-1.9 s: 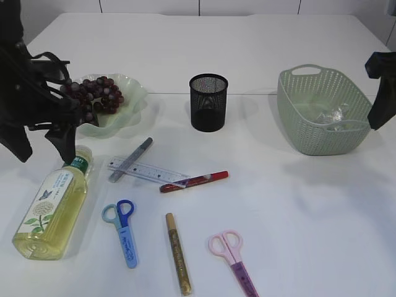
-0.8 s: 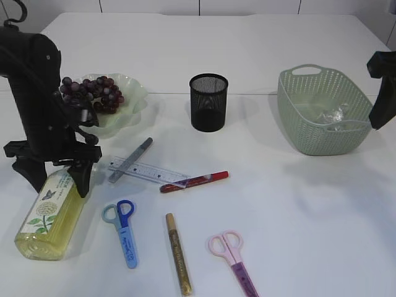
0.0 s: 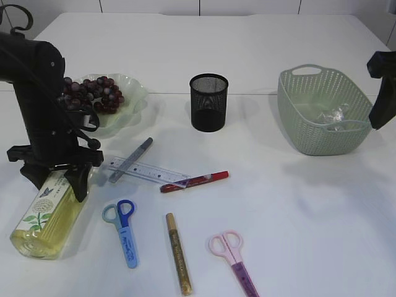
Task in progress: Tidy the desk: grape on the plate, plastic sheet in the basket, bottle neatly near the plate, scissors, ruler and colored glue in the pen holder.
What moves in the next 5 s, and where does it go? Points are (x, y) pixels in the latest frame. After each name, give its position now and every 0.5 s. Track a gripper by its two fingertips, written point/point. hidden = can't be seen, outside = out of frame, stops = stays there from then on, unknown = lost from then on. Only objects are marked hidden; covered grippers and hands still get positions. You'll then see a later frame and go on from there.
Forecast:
bottle of yellow tea: (53, 205) (45, 211) (26, 158) (17, 118) (14, 87) (18, 74) (34, 94) (51, 114) (62, 127) stops
robot's left gripper: (55, 195)/(81, 197) (47, 198)/(72, 201) (23, 151)/(51, 152) outside/(21, 120) outside/(9, 65) outside/(19, 46) (38, 101)/(61, 101) (55, 116)/(77, 115) (57, 120)/(79, 120) (56, 120)/(81, 120) (55, 119)/(83, 122)

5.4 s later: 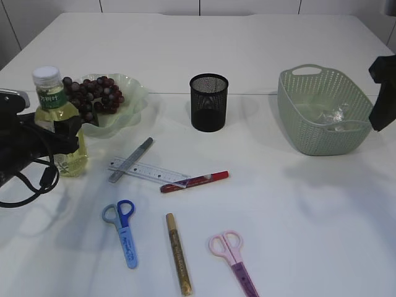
robot's left gripper: (53, 116)/(83, 120) (50, 107)/(80, 111) (37, 73)/(69, 77) (25, 56)/(58, 60) outside/(32, 51) outside outside outside stops
robot's right gripper: (376, 125)/outside (376, 125)/outside (375, 125)/outside (373, 124)/outside (372, 124)/outside (356, 120)/(385, 124) (303, 136)/(334, 138) (281, 158)/(314, 159) (281, 223)/(314, 217) (248, 248)/(277, 238) (234, 260)/(261, 249)

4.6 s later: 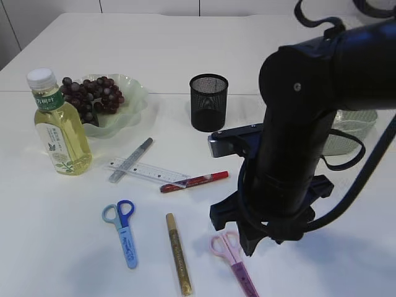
robot's right gripper: (246, 250)/(274, 240) (232, 262)/(259, 252) (230, 269)/(256, 258) (224, 275)/(249, 263) (228, 278)/(253, 266) (230, 283)/(254, 270) (231, 285)/(255, 272) (228, 285)/(252, 273) (225, 284)/(250, 272) stops

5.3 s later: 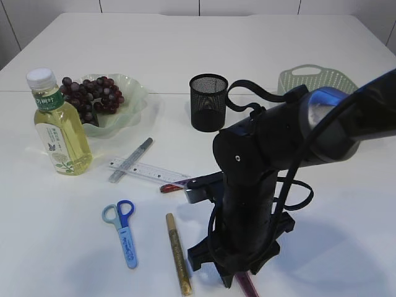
pink scissors: (236, 264) (236, 264) (236, 264) (236, 265) (237, 268) (235, 258) (228, 228) (217, 171) (211, 111) (213, 57) (206, 31)
robot's right gripper: (225, 284)/(250, 272) (228, 288)/(253, 276) (231, 289)/(253, 278) (236, 286)/(247, 281) (238, 289)/(249, 284) (235, 279)/(246, 274) (226, 244)/(237, 239) (220, 193)/(230, 188) (215, 122)/(224, 117) (219, 61)/(228, 57) (205, 43)/(213, 40)

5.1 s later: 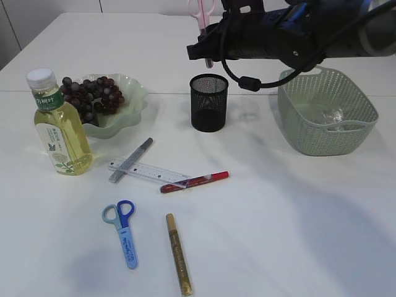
pink scissors: (205, 27) (204, 35) (204, 50) (204, 53) (205, 63) (205, 79) (206, 95) (207, 104) stops
robot's right gripper: (205, 42)/(213, 39) (204, 47)/(212, 44) (204, 58)/(211, 56) (203, 62)/(211, 59) (206, 66)/(213, 64) (205, 69)/(216, 65) (221, 71)/(233, 67) (267, 86)/(282, 84) (259, 117)/(275, 115) (256, 114)/(272, 113) (289, 142)/(307, 140)

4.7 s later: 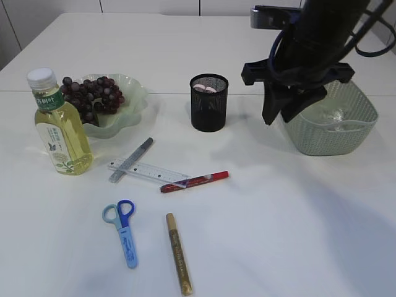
robot's left gripper: outside outside (58, 226)/(87, 222) (105, 231)/(130, 228) (109, 229)/(133, 226) (113, 225)/(137, 217) (110, 242)/(134, 234) (117, 241)/(139, 233) (118, 244)/(140, 236) stops
robot's right gripper: (267, 120)/(284, 119) (293, 150)/(311, 148) (292, 150)/(311, 148) (291, 150)/(309, 149) (291, 151)/(309, 149) (301, 149)/(318, 146) (293, 151)/(311, 148) stops

